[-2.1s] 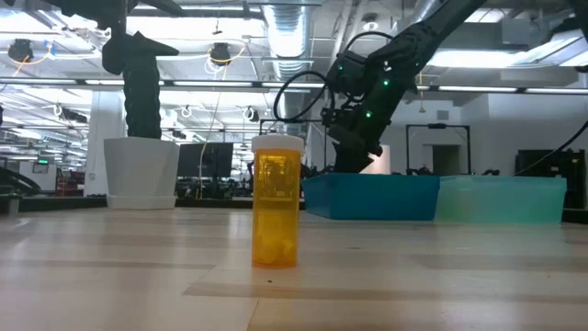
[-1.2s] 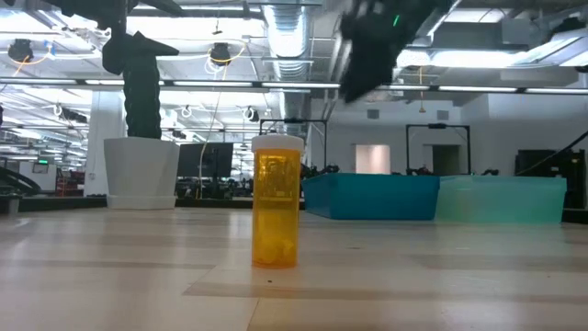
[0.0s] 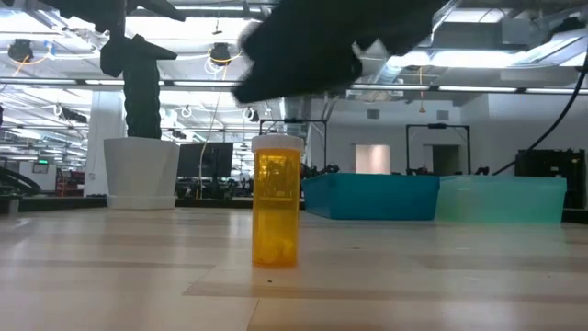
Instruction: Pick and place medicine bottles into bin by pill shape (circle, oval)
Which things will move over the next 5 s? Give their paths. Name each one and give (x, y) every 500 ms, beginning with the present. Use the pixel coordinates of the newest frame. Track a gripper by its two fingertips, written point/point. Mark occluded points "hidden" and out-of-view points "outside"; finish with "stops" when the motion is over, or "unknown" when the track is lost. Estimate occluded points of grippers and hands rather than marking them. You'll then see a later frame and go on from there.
amber pill bottle with white cap: (277, 201) (277, 201) (278, 201) (282, 161) (296, 85) (323, 116) (351, 146) hidden hidden hidden hidden
robot's right gripper: (244, 55)/(240, 97) (250, 140)/(249, 160) (248, 156)/(249, 170) (249, 160)/(250, 168) (283, 28)/(281, 43) (359, 80)/(360, 84) (353, 129)/(356, 132) (341, 169)/(346, 170) (342, 181)/(346, 182) (344, 183)/(349, 184) (341, 176)/(349, 177)

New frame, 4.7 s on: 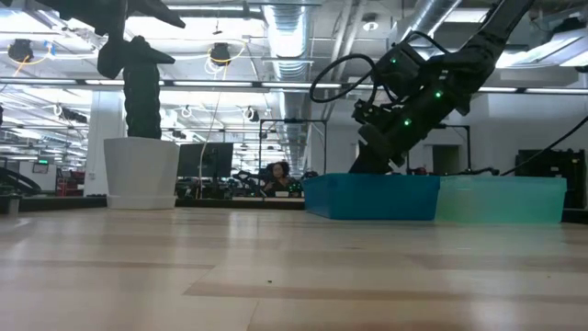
robot's left gripper: (175, 62)/(185, 30) (175, 62)/(185, 30) (175, 60)/(185, 28) (174, 62)/(183, 30) (179, 18)/outside (159, 58)/(153, 24) (159, 93)/(154, 62) (158, 99)/(159, 73) stops
robot's right gripper: (344, 183)/(349, 183) (339, 156)/(349, 160) (381, 62)/(386, 76) (447, 6)/(437, 36) (454, 29)/(442, 57) (472, 54)/(459, 80) (466, 80)/(458, 101) (457, 92)/(455, 109) stops

